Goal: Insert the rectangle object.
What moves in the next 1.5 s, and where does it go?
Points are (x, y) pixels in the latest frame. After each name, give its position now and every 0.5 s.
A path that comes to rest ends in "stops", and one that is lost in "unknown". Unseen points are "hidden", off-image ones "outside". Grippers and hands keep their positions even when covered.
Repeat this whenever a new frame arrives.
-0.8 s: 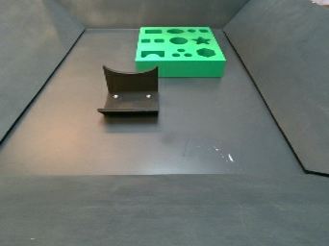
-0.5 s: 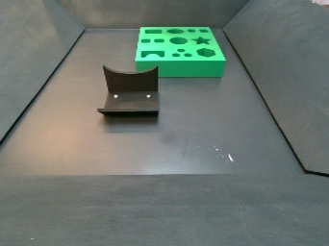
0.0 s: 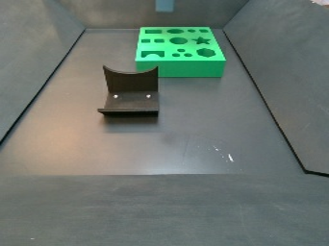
blue rectangular block: (164, 4) (152, 12) (153, 14) (153, 16)

